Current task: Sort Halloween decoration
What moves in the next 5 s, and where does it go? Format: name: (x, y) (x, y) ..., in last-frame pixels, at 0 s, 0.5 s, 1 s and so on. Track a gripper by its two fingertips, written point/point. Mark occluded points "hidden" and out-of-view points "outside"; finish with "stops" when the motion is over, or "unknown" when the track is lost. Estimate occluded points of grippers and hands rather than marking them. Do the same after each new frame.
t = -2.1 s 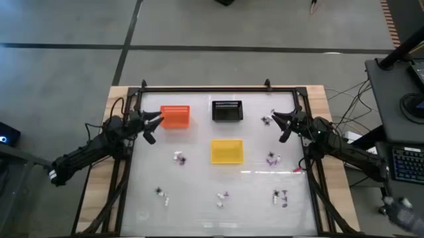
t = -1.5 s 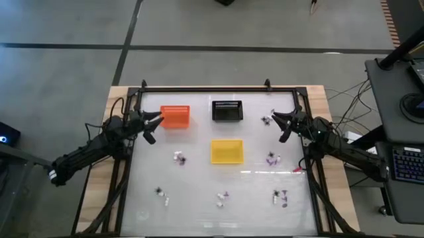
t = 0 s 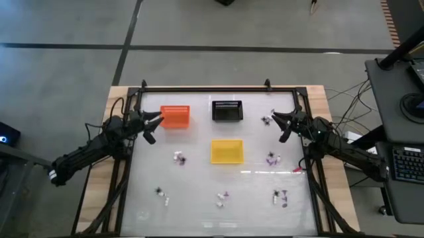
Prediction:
robot's left gripper: (162, 113)/(164, 117) (162, 113)/(164, 117) (162, 113)/(164, 117) (162, 112)/(164, 116) (163, 115)/(165, 119) (163, 114)/(164, 118) (160, 110)/(162, 112) (160, 110)/(161, 111) (158, 107)/(158, 108) (157, 105)/(157, 105) (156, 104)/(156, 104)

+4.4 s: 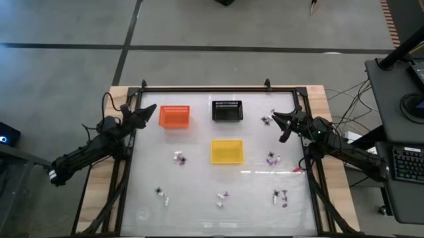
robot's left gripper: (157, 105)/(157, 105) (156, 104)/(156, 104) (156, 104)/(156, 104) (156, 104)/(156, 104) (157, 104)/(157, 105) (163, 111)/(164, 113) (163, 114)/(164, 118) (155, 111)/(157, 114) (158, 110)/(160, 114) (161, 107)/(164, 111) (164, 108)/(166, 111)
robot's right gripper: (270, 117)/(271, 115) (270, 117)/(271, 115) (270, 116)/(271, 114) (270, 116)/(271, 114) (272, 112)/(273, 111) (269, 115)/(271, 113) (273, 109)/(278, 106) (267, 112)/(271, 108) (264, 121)/(267, 116) (269, 118)/(273, 113) (267, 110)/(271, 106)

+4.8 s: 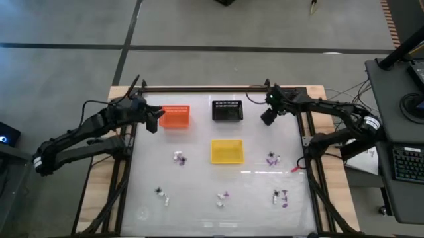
robot's left gripper: (163, 108)/(165, 111) (164, 108)/(167, 111) (164, 108)/(167, 111) (164, 108)/(167, 111) (164, 108)/(167, 111) (164, 108)/(167, 111) (164, 108)/(167, 111) (166, 110)/(168, 113) (169, 112)/(171, 116) (172, 124)/(173, 128) (174, 140)/(174, 144)
robot's right gripper: (268, 111)/(273, 107) (267, 114)/(270, 109) (268, 117)/(271, 113) (269, 120)/(271, 116) (272, 117)/(272, 117) (258, 108)/(258, 108) (238, 104)/(238, 104) (231, 109)/(231, 109) (230, 110)/(232, 108) (232, 108)/(235, 104) (232, 104)/(236, 101)

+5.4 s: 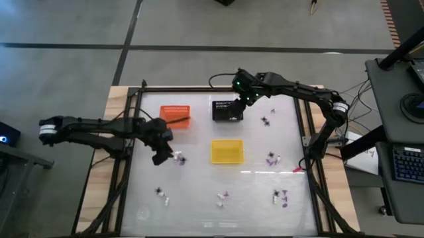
small purple bat: (182, 163) (182, 163) (185, 167) (186, 169) (186, 169) (187, 169) (187, 169) hidden hidden hidden hidden
robot's left gripper: (173, 153)/(173, 157) (179, 162)/(180, 166) (181, 160)/(182, 164) (183, 163)/(184, 167) (188, 163)/(189, 168) (186, 168)/(187, 172) (187, 169)/(187, 170) (184, 164)/(184, 164) (177, 132)/(177, 132) (170, 116)/(170, 116) (169, 113)/(170, 114)

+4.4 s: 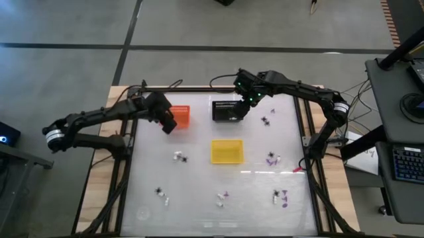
robot's right gripper: (240, 109)/(244, 106) (240, 109)/(243, 106) (239, 109)/(243, 106) (239, 123)/(242, 120) (260, 130)/(263, 127) (271, 137)/(275, 137) (270, 146)/(276, 145) (268, 150)/(274, 149) (269, 154)/(274, 153) (268, 154)/(272, 154) (269, 154)/(269, 154)

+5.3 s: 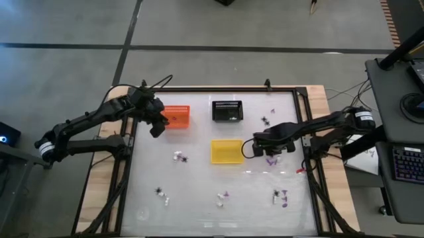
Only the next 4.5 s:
robot's right gripper: (269, 153)/(269, 153) (268, 152)/(268, 152) (267, 154)/(272, 152) (269, 154)/(274, 153) (269, 154)/(272, 154) (269, 155)/(269, 155) (254, 147)/(254, 147) (239, 139)/(239, 139) (229, 141)/(229, 141) (225, 145)/(225, 145)

